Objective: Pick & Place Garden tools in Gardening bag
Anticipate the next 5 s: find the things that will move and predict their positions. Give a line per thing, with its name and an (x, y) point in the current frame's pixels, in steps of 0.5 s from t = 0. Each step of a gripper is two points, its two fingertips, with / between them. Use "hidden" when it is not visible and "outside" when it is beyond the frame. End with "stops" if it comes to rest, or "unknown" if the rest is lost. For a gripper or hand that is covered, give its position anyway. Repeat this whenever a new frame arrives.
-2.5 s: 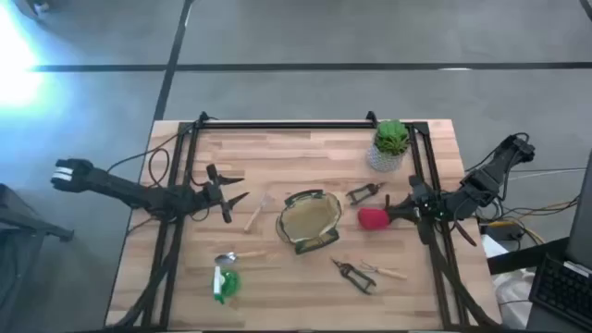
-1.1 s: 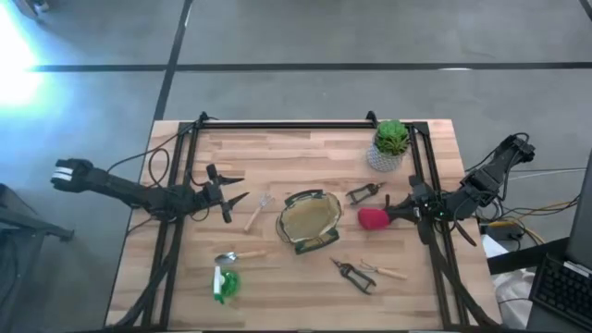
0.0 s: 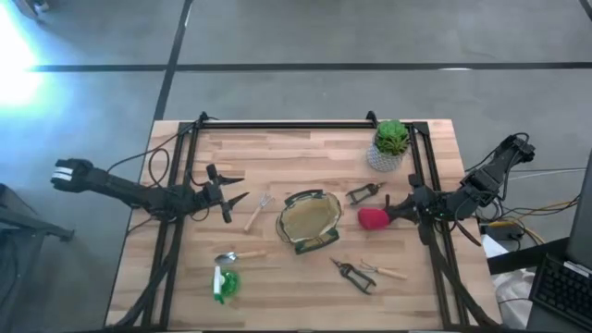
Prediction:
robot's right gripper: (388, 214)/(388, 214) (388, 214)/(388, 214) (388, 214)/(388, 214) (386, 195)/(386, 195) (388, 175)/(388, 175) (386, 171)/(386, 171) (384, 159)/(386, 155) (383, 145)/(392, 133) (375, 147)/(381, 135) (375, 162)/(377, 152) (374, 159)/(376, 152)

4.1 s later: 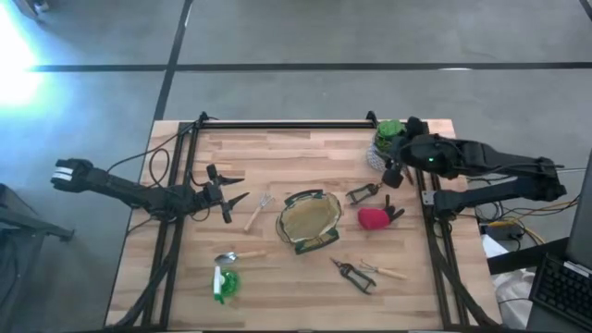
robot's right gripper: (374, 153)/(379, 142) (375, 164)/(377, 154) (375, 157)/(377, 150) (368, 168)/(369, 162) (363, 178)/(363, 173) (363, 183)/(364, 178) (362, 187)/(362, 182) (359, 189)/(359, 184) (356, 192)/(356, 187) stops

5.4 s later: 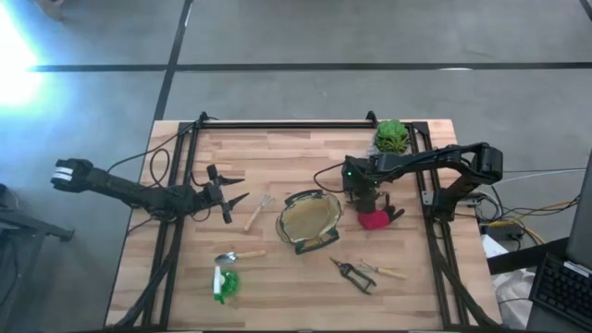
black garden snips: (365, 195) (365, 195) (366, 195) (367, 195) (371, 191) (372, 183) (374, 179) (375, 177) (368, 179) (360, 183) (351, 190)
robot's right gripper: (355, 193)/(355, 192) (355, 193)/(355, 192) (355, 193)/(355, 192) (358, 193)/(358, 192) (359, 188)/(359, 188) (359, 180)/(360, 179) (362, 175)/(362, 175) (363, 173)/(363, 172) (356, 175)/(356, 174) (349, 177)/(349, 177) (343, 184)/(343, 183)

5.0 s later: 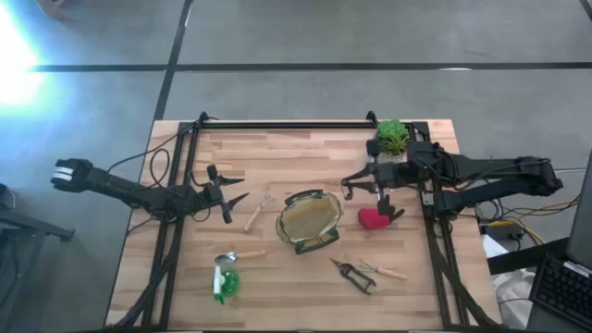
black garden snips: (351, 190) (342, 196) (333, 205) (325, 210) (318, 215) (314, 217) (315, 216) (314, 216) (310, 220) stops
robot's right gripper: (343, 184)/(343, 183) (335, 191)/(335, 190) (325, 201)/(325, 201) (318, 206)/(318, 205) (311, 210)/(311, 209) (307, 213)/(307, 212) (308, 208)/(308, 207) (304, 213)/(304, 212) (300, 220)/(300, 219) stops

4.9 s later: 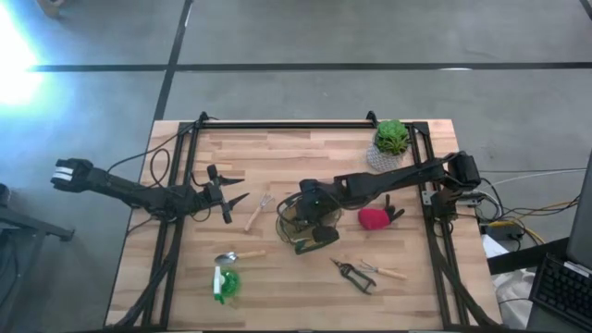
robot's right gripper: (299, 219)/(299, 218) (300, 217)/(299, 217) (300, 217)/(300, 216) (299, 219)/(299, 219) (300, 222)/(300, 221) (300, 222)/(299, 221) (300, 224)/(299, 218) (302, 225)/(300, 216) (304, 220)/(301, 212) (310, 216)/(308, 210) (321, 217)/(320, 213)

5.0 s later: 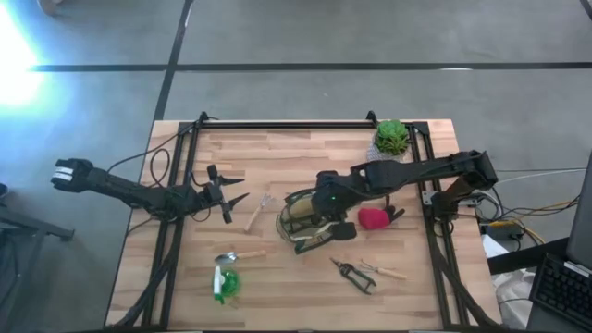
robot's right gripper: (321, 217)/(320, 213) (333, 211)/(332, 208) (338, 215)/(337, 212) (343, 227)/(341, 223) (344, 233)/(344, 230) (362, 241)/(362, 238) (374, 258)/(375, 255) (368, 272)/(369, 269) (372, 280)/(373, 278) (372, 276)/(373, 273) (378, 250)/(378, 247)

